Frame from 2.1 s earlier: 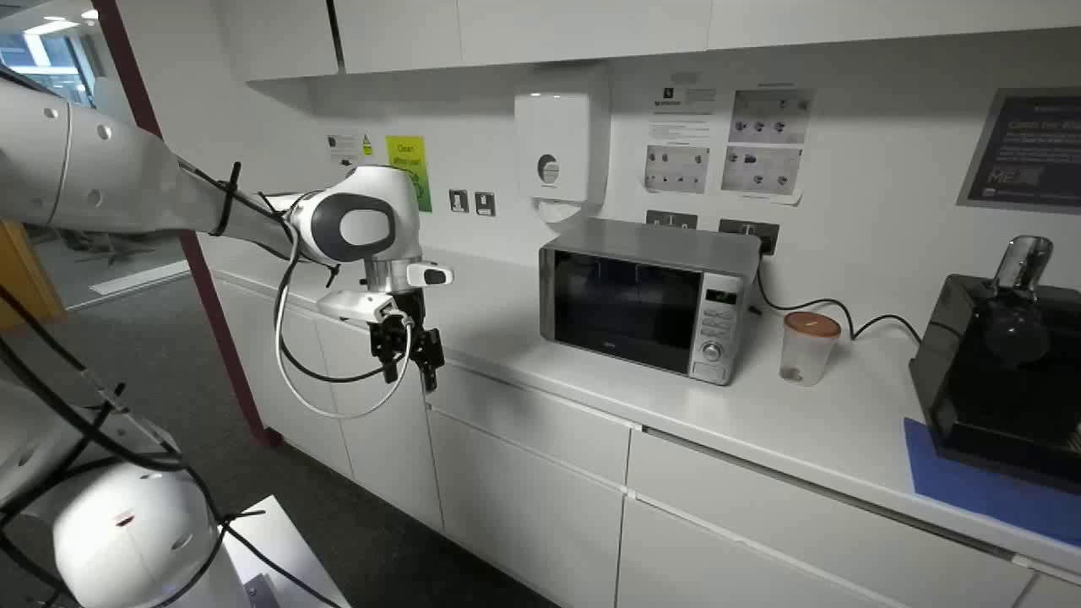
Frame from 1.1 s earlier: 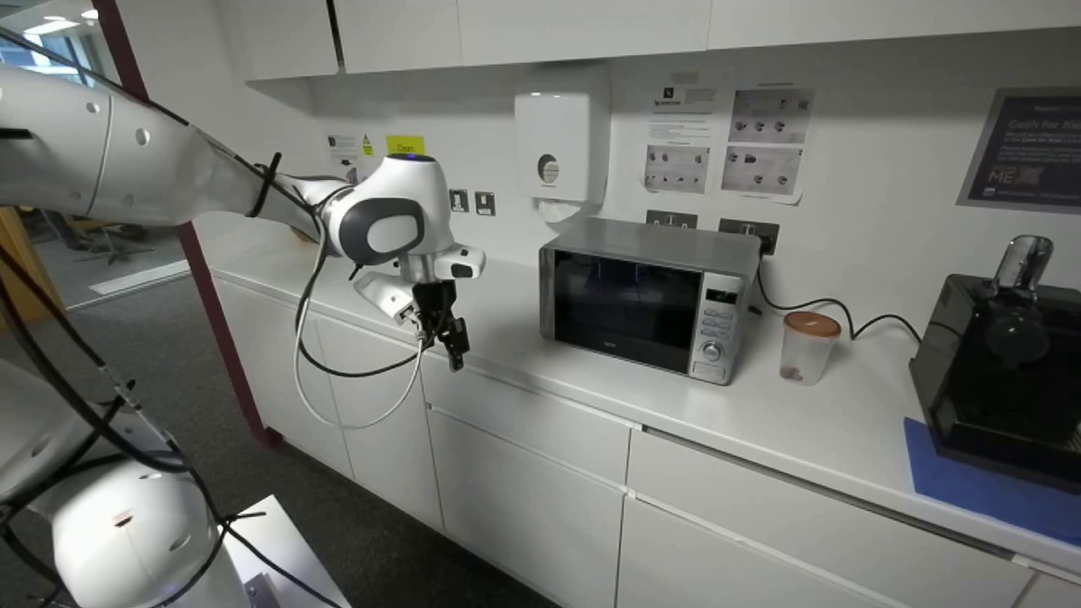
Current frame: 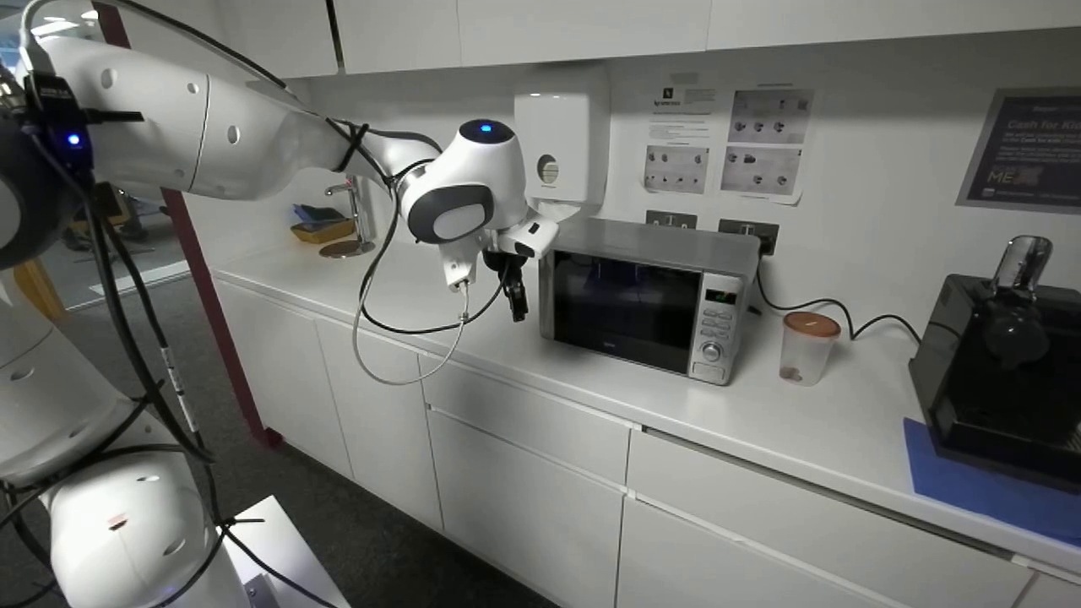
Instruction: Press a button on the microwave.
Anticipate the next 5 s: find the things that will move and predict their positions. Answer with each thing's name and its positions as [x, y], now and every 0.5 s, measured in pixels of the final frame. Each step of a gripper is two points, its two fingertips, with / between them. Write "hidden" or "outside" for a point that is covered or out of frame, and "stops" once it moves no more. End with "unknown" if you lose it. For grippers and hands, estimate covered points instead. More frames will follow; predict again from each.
gripper: [521, 319]/[509, 286] [524, 317]/[512, 284] [578, 302]/[576, 260] [625, 271]/[630, 224] [626, 224]/[623, 175] [626, 226]/[622, 178] [626, 226]/[622, 178] [650, 226]/[649, 174] [666, 255]/[671, 202] [657, 298]/[664, 249] [678, 331]/[688, 283]

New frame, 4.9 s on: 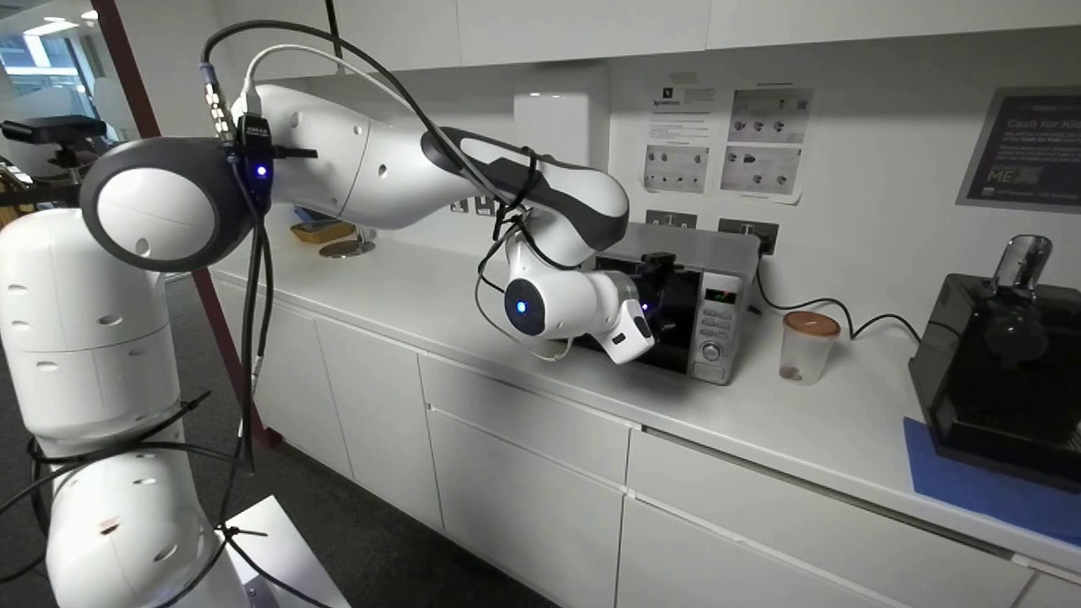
gripper: [670, 323]/[680, 275] [673, 349]/[681, 302] [668, 352]/[675, 305] [667, 352]/[675, 306] [679, 336]/[683, 303] [697, 325]/[697, 320] [714, 321]/[714, 321] [719, 320]/[719, 320] stops

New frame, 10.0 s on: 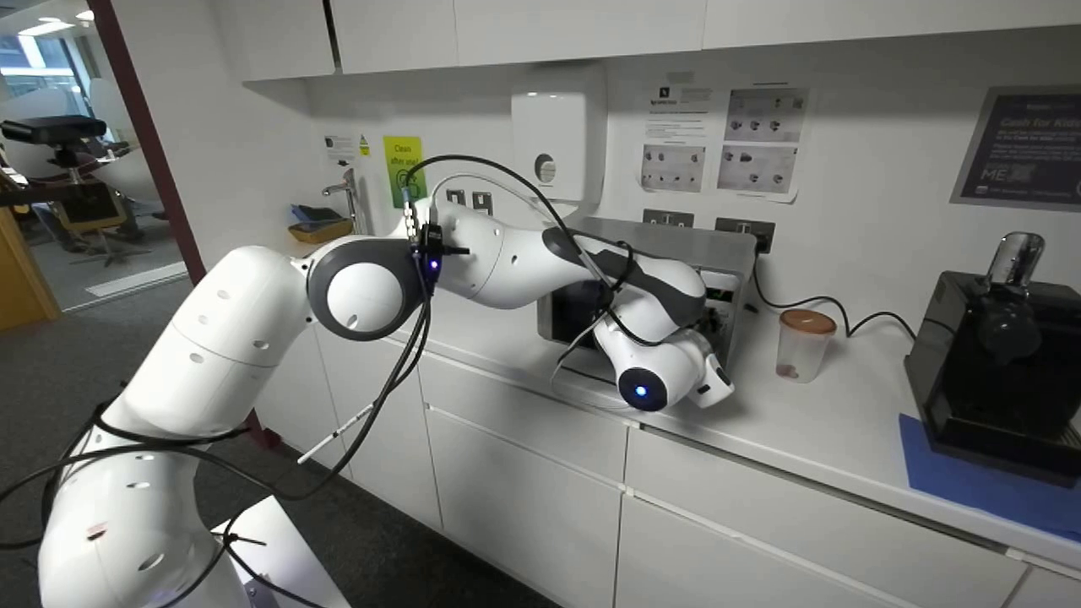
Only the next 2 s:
gripper: [717, 329]/[717, 329] [747, 313]/[747, 313] [705, 361]/[705, 361] [665, 452]/[665, 452] [649, 439]/[651, 435]

